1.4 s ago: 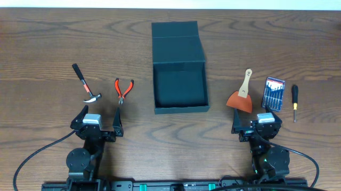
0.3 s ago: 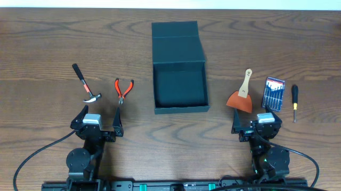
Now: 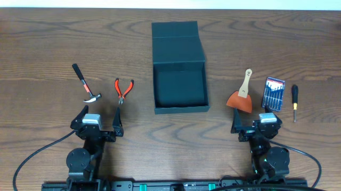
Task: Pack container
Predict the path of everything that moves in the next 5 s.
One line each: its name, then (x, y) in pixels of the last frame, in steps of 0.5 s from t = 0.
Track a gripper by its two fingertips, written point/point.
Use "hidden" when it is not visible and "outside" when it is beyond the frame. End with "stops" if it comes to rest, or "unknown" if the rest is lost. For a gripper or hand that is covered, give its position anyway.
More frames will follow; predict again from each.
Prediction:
robot's left gripper: (89, 106)/(117, 109) (83, 106)/(112, 105) (88, 101)/(116, 98) stops
robot's right gripper: (236, 109)/(265, 106) (241, 111)/(270, 112) (250, 93)/(280, 101) (243, 78)/(268, 85) (238, 80)/(262, 85) (238, 80)/(257, 84) (240, 80)/(251, 83) (238, 78)/(250, 81) (238, 77)/(250, 79) (242, 79)/(245, 79) (242, 80)/(245, 81)

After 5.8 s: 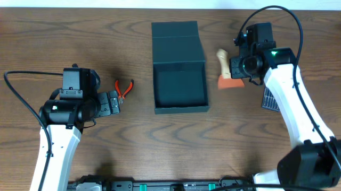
robot's right gripper: (235, 68)/(237, 68) (231, 70)/(231, 70) (234, 43)/(265, 48) (245, 23)/(264, 43) (233, 39)/(248, 58) (229, 48)/(242, 67) (228, 53)/(240, 72) (234, 58)/(244, 76) (235, 62)/(243, 75) (239, 67)/(241, 72) (239, 68)/(241, 71)

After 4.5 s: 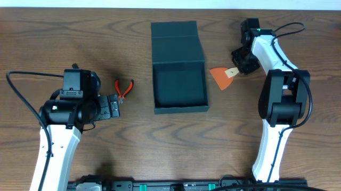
orange scraper with wooden handle: (229, 75) (229, 75) (229, 76) (230, 73) (229, 70) (208, 73) (184, 81) (183, 86) (182, 90) stops
robot's right gripper: (239, 67)/(241, 72) (239, 68)/(241, 71) (239, 68)/(241, 70) (234, 65)/(237, 66) (234, 54)/(238, 55) (199, 60)/(203, 58) (172, 70)/(174, 67) (173, 82)/(174, 79) (170, 94)/(180, 73) (210, 53)/(239, 49) (292, 77)/(319, 93)

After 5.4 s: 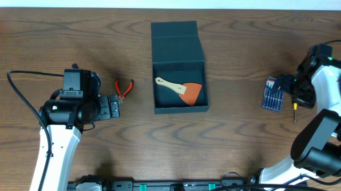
blue precision screwdriver set case: (273, 94) (273, 94) (273, 94) (273, 94) (273, 94) (273, 94) (272, 94) (268, 89) (231, 70) (188, 79) (182, 86)
robot's right gripper: (274, 91)/(299, 102) (263, 87)/(288, 95) (261, 91)/(285, 99) (262, 93)/(285, 100) (260, 93)/(283, 100) (263, 94)/(280, 99) (263, 94)/(280, 99) (260, 96)/(276, 101) (219, 77)/(236, 67) (183, 79)/(190, 61) (180, 91)/(186, 76)

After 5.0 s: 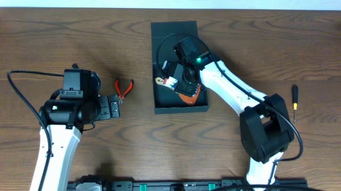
robot's right gripper: (180, 91)/(186, 76) (180, 93)/(186, 77) (179, 97)/(188, 76) (225, 49)/(255, 40) (321, 79)/outside (301, 92)/(328, 104) (289, 99)/(313, 109) (285, 97)/(309, 105) (284, 93)/(307, 100) (284, 94)/(306, 101) (290, 96)/(300, 99)

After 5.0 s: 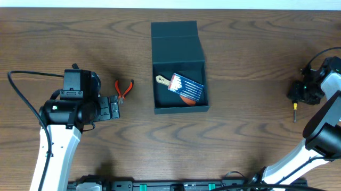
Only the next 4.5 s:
black and yellow screwdriver: (295, 101) (294, 100) (291, 100) (274, 86) hidden hidden hidden (175, 102) stops
robot's left gripper: (89, 106)/(116, 104) (89, 106)/(116, 104) (89, 106)/(116, 104) (89, 106)/(116, 104) (89, 106)/(116, 104) (89, 106)/(117, 104) (89, 106)/(117, 104) (84, 93)/(114, 94) (96, 69)/(121, 74) (100, 79)/(123, 84)
robot's right gripper: (290, 96)/(300, 99) (293, 96)/(296, 97) (293, 96)/(295, 97) (273, 80)/(276, 80) (200, 66)/(202, 63) (172, 86)/(173, 83) (173, 106)/(179, 82) (178, 76)/(196, 56) (232, 58)/(265, 54) (235, 63)/(267, 59)

